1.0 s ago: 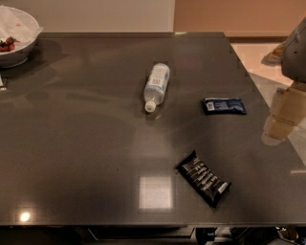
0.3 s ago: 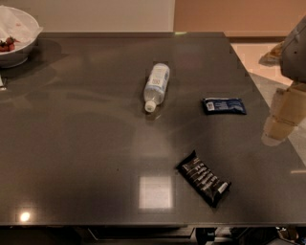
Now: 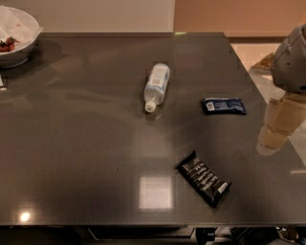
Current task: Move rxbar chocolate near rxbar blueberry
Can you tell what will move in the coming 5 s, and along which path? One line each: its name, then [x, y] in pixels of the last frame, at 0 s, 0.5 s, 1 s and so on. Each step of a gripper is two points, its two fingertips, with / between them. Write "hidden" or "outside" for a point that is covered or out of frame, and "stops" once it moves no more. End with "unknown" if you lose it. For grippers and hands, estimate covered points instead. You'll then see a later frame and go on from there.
black chocolate RXBAR: [204, 179] [204, 179] [204, 179] [204, 179] [204, 179] [204, 179] [204, 179] [204, 180] [205, 181] [209, 171] [216, 155]
robot gripper: [265, 151]/[252, 70] [248, 173]/[238, 91] [231, 198]/[229, 112] [220, 214]/[223, 129] [215, 225]/[219, 140] [211, 218]/[215, 150] [207, 211]/[211, 161] [205, 203]/[209, 168] [207, 195]/[209, 170] [211, 183]/[214, 162] [219, 163]/[221, 147]

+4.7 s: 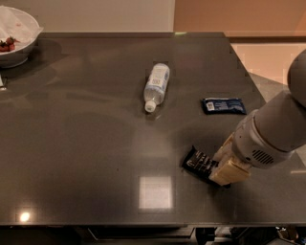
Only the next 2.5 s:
black chocolate RXBAR: [210, 167] [218, 148] [226, 129] [229, 121] [233, 118] [234, 121]
robot gripper: [213, 179]/[215, 159] [222, 154]/[224, 141] [231, 130]/[233, 123] [234, 122]/[235, 116] [238, 118]/[239, 113] [234, 126]/[241, 108]

